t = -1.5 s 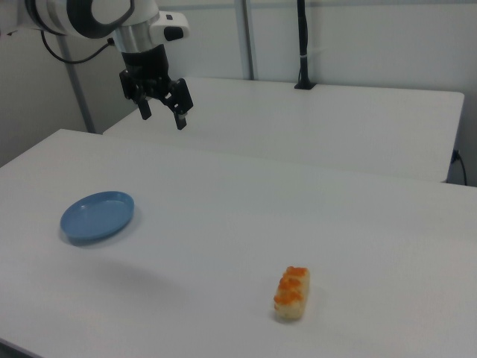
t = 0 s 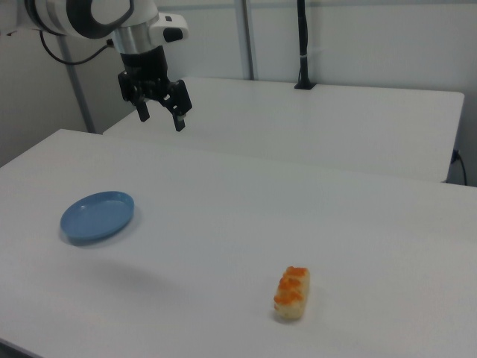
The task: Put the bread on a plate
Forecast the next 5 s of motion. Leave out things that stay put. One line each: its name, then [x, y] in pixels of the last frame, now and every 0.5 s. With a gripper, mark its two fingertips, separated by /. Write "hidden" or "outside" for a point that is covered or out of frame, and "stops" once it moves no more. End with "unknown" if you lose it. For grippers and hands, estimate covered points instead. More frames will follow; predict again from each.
orange-topped bread: [292, 293] [292, 293] [292, 293] [292, 293] [292, 293] [292, 293] [292, 293] [291, 291] [289, 287] [287, 283] [249, 249]
gripper: [179, 129]/[147, 121] [178, 131]/[145, 123] [179, 131]/[147, 122] [188, 139]/[152, 132] [267, 198]/[226, 191] [292, 251]/[253, 243] [318, 286]/[278, 275] [319, 299]/[280, 288] [308, 302]/[269, 292] [294, 306]/[273, 299] [261, 260]/[245, 254]

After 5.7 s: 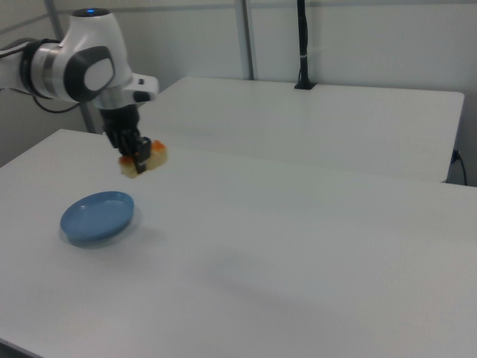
orange-topped bread: [143, 159] [126, 172] [108, 186] [98, 197] [98, 207] [96, 214] stops
gripper: [143, 172]/[133, 167] [99, 173]/[90, 167] [92, 193]/[84, 188] [94, 209]/[86, 204] [95, 217]/[85, 210] [98, 212]/[83, 200] [115, 165]/[95, 156] [169, 124]/[138, 119] [188, 124]/[156, 118] [172, 124]/[143, 117] [173, 130]/[144, 123]

